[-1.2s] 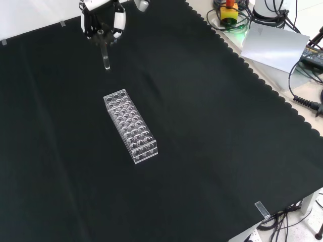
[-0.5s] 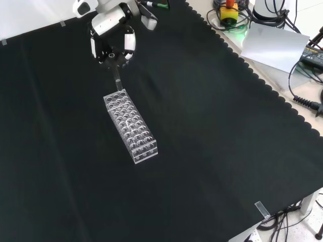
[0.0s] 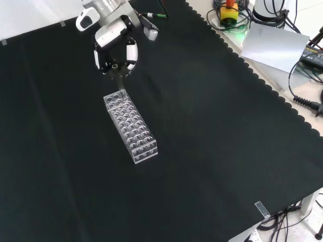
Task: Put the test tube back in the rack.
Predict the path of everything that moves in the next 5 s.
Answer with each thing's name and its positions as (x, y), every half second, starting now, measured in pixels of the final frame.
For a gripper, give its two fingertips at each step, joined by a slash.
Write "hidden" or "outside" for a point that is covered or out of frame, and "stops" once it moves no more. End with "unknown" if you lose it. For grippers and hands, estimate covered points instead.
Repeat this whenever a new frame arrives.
clear test tube: (120, 83) (119, 85) (117, 87) (116, 90) (117, 92) (119, 96) (120, 102) (121, 105) (122, 107) stops
black and white robot gripper: (114, 76)/(122, 74) (113, 79)/(120, 76) (112, 81)/(119, 79) (110, 84)/(118, 81) (112, 86)/(119, 84) (113, 90)/(121, 87) (114, 94)/(122, 92) (114, 97)/(124, 94) (110, 95)/(125, 92) (106, 93)/(126, 90) (104, 92)/(127, 88)

